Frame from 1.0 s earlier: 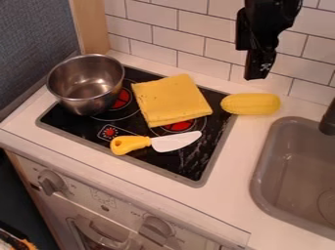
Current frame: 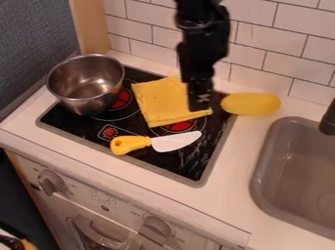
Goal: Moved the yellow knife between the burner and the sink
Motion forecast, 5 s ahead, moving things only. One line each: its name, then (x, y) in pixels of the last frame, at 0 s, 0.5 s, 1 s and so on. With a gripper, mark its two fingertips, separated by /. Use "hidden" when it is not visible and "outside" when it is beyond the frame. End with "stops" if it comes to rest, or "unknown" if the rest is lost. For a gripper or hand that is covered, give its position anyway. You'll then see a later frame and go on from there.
toy knife with yellow handle: (156, 143) (156, 143) (156, 143) (154, 142) (155, 141) (156, 141) (163, 130) (203, 121) (232, 122) (245, 136) (255, 146)
black robot gripper: (199, 110)/(197, 94) (152, 141)/(149, 123) (136, 161)/(133, 139) (136, 161)/(132, 142) (136, 157)/(131, 141) (138, 158)/(134, 140) (146, 149)/(141, 131) (189, 141)/(173, 123) (221, 144)/(198, 127) (238, 164)/(213, 149) (250, 177)/(225, 163)

